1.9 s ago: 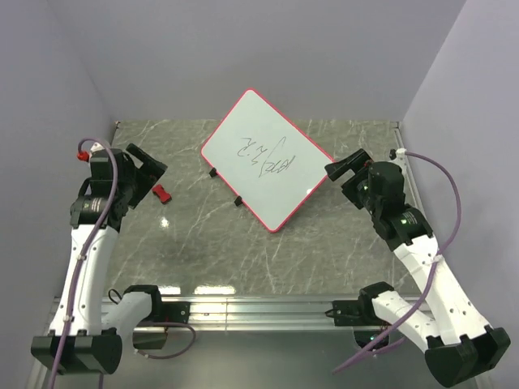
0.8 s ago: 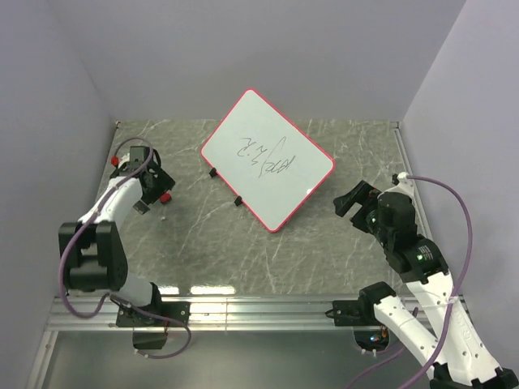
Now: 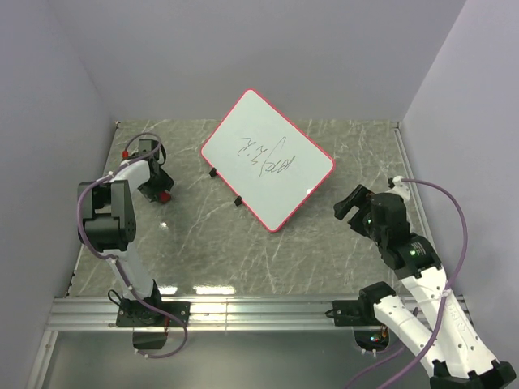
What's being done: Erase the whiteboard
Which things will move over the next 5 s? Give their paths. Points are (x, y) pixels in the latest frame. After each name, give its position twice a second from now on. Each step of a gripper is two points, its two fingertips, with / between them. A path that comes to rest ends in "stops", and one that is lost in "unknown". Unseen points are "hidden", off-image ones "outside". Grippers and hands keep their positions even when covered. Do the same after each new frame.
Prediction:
red eraser: (161, 194) (166, 187) (205, 143) (253, 151) (288, 155) (291, 158) (252, 170) (272, 163) (253, 160) (236, 156) (252, 146)
robot's left gripper: (156, 199)/(168, 190) (165, 191)/(165, 191) (205, 142)/(205, 142) (253, 152)/(253, 152) (288, 155)/(288, 155) (288, 157)/(288, 157) (248, 173)/(248, 173) (283, 162)/(283, 162) (241, 159)/(241, 159) (231, 160)/(231, 160) (258, 146)/(258, 146)
robot's right gripper: (337, 205)/(359, 219) (324, 172)/(346, 183) (319, 152)/(337, 163) (316, 149)/(329, 158) (313, 156)/(315, 157) (310, 159)/(311, 159) (310, 161)/(311, 161) stops

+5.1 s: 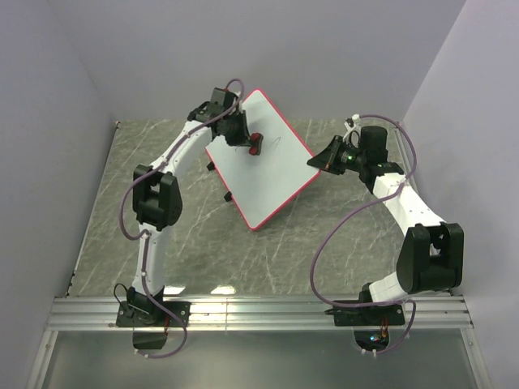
red eraser: (255, 143) (217, 152) (262, 142) (257, 136) (236, 137) (294, 155) (275, 153) (245, 154) (186, 158) (175, 206) (179, 193)
robot's left gripper: (252, 145)/(252, 145) (217, 155)/(217, 155) (269, 144)/(269, 144) (249, 136)/(249, 136) (231, 137)/(231, 137) (295, 155)/(295, 155) (266, 153)/(266, 153) (245, 155)/(245, 155) (180, 159)/(180, 159) (161, 213)/(177, 204) (153, 205)/(177, 189)
robot's right gripper: (310, 163)/(310, 164) (309, 164)/(309, 164) (309, 166)/(310, 166) (307, 167)/(308, 167) (303, 171)/(304, 171) (300, 176)/(301, 176) (301, 179)/(301, 179) (299, 177)/(300, 178) (289, 168)/(307, 174) (299, 169)/(319, 173) (308, 187)/(327, 191)

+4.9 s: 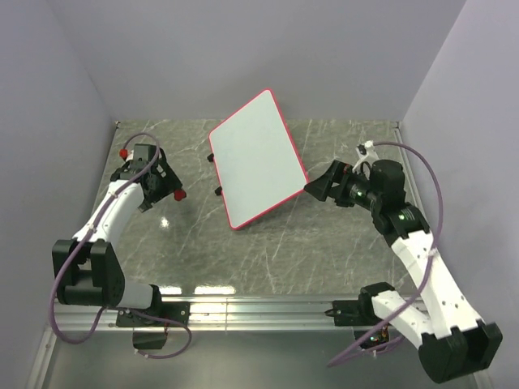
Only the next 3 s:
red eraser: (177, 191) (194, 202) (188, 191) (198, 199) (215, 207) stops
robot's left gripper: (152, 205)/(176, 189) (172, 214)/(196, 203) (182, 188)/(189, 186) (167, 210)/(192, 198) (173, 207)/(198, 196) (186, 195)/(214, 184) (169, 159)/(197, 146)
robot's right gripper: (306, 186)/(326, 191) (311, 206)/(330, 209) (310, 214)/(330, 214) (309, 213)/(330, 213) (309, 211)/(330, 211) (316, 214)/(338, 215) (323, 229)/(343, 228)

